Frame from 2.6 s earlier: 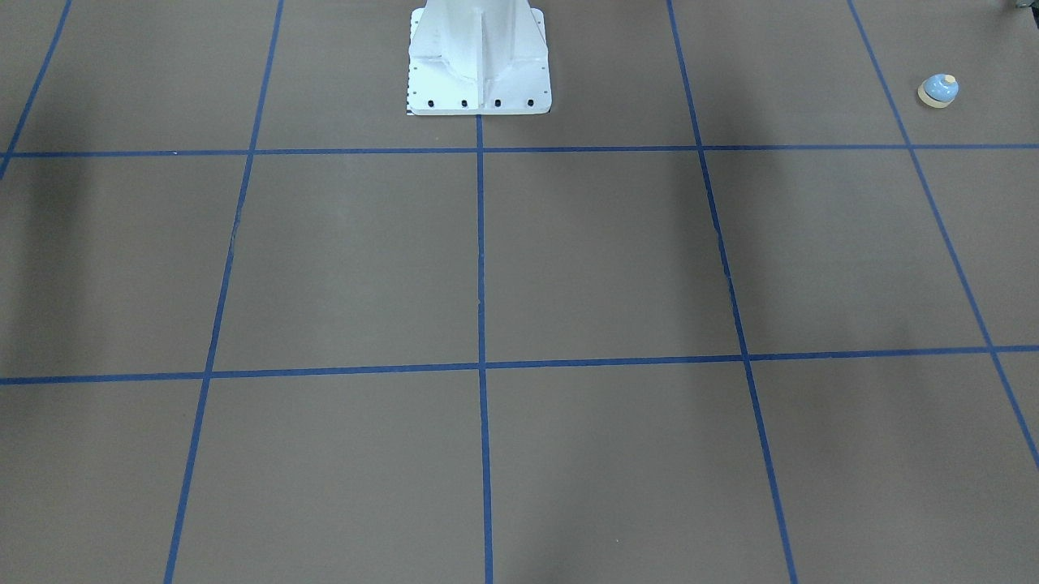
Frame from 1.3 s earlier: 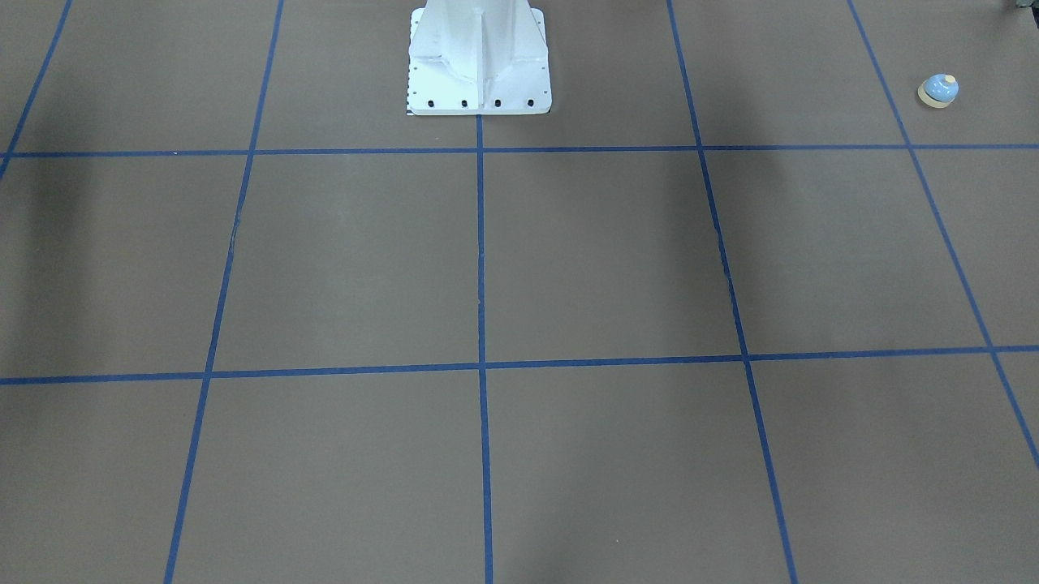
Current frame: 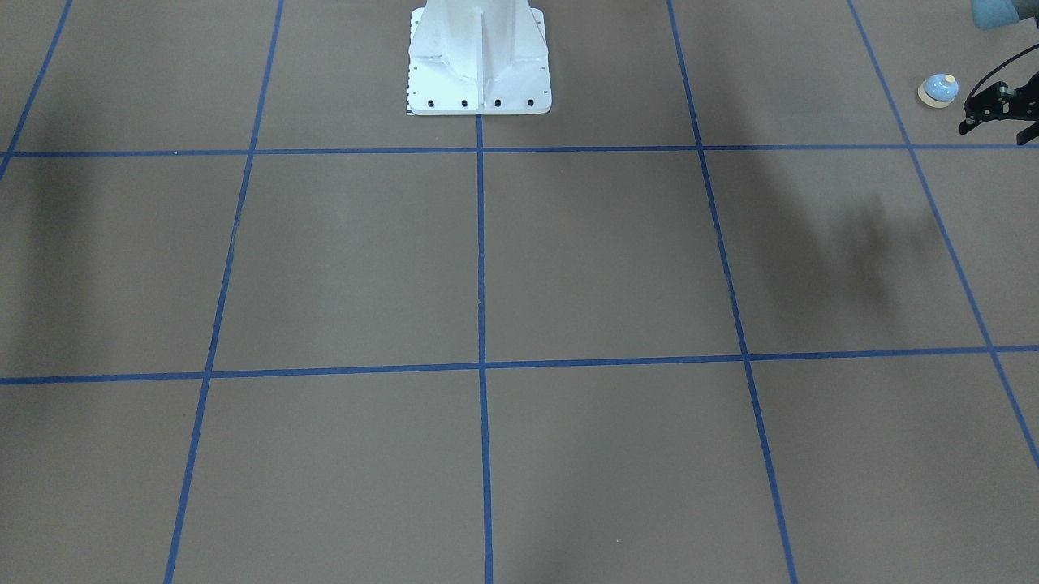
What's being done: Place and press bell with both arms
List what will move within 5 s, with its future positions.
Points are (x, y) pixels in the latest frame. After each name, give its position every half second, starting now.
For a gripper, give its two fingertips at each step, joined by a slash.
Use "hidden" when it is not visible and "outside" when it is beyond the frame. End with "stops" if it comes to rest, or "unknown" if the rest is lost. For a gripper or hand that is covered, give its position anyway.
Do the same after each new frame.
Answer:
robot's left gripper: (1015, 142)/(963, 131) (1003, 102)/(954, 92) (996, 91)/(949, 81) (982, 96)/(938, 83) (976, 102)/(933, 92) (971, 98)/(927, 90) (966, 94)/(922, 88) (959, 91)/(916, 83) (958, 91)/(915, 84) (957, 93)/(915, 86) (947, 95)/(917, 89)

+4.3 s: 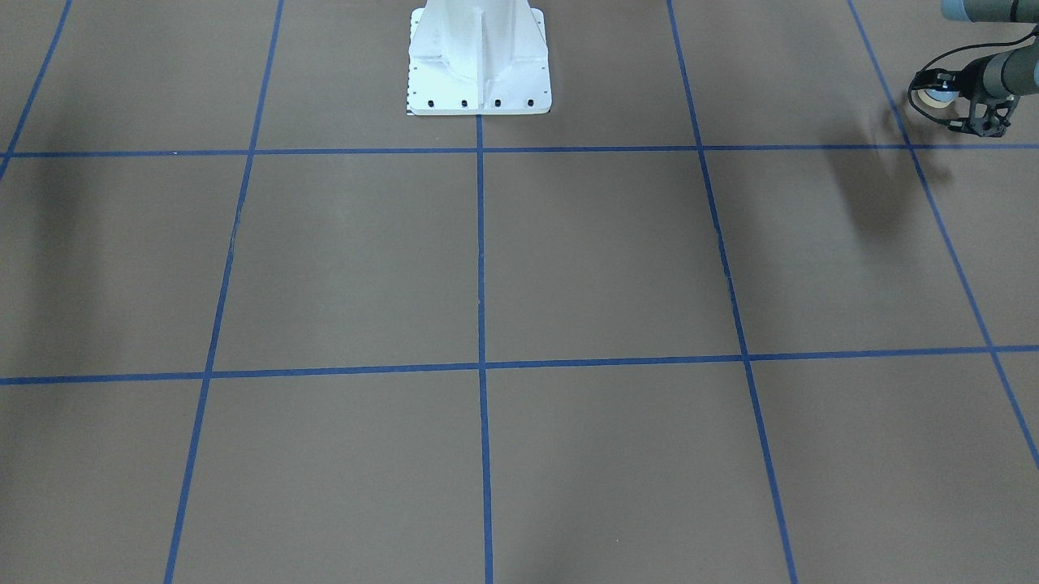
small blue bell: (937, 91) (936, 91) (931, 91) (898, 96) (862, 106) (812, 136) (779, 156) hidden hidden hidden hidden
robot's left gripper: (958, 92)/(915, 85) (949, 94)/(917, 88) (944, 94)/(914, 87) (920, 90)/(889, 83) (871, 111)/(839, 105) (817, 143)/(783, 138) (740, 195)/(701, 191) (632, 263)/(590, 263) (537, 291)/(496, 295) (511, 304)/(471, 307) (503, 300)/(462, 302)

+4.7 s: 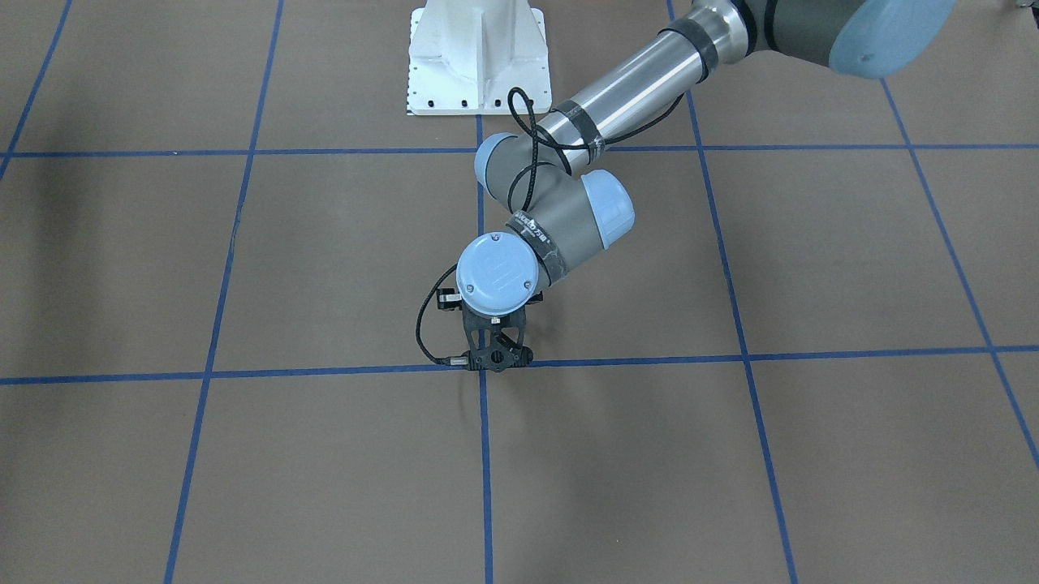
robot's left gripper: (507, 300)/(467, 303) (506, 301)/(456, 303) (508, 308)/(451, 309) (561, 309)/(496, 311) (700, 290)/(632, 281) (865, 268)/(796, 249) (1009, 241)/(938, 220) outside outside stops
robot's right gripper: outside outside outside outside outside (154, 254)/(75, 278) (362, 256)/(288, 275) (494, 273)/(424, 285) (534, 303)/(472, 310) (493, 323)/(486, 324) (483, 323)/(483, 323)

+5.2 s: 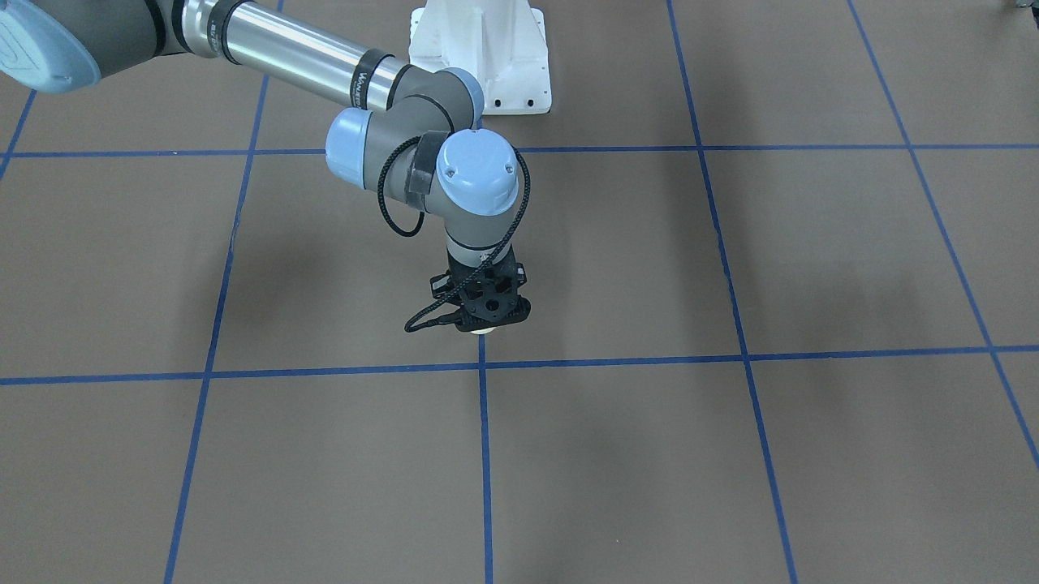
robot's right gripper: (484, 320)/(484, 320) (481, 318)/(481, 318) (486, 317)/(486, 317) (486, 321)/(451, 327) (405, 342)/(335, 354) (176, 376)/(94, 398) outside outside outside outside outside

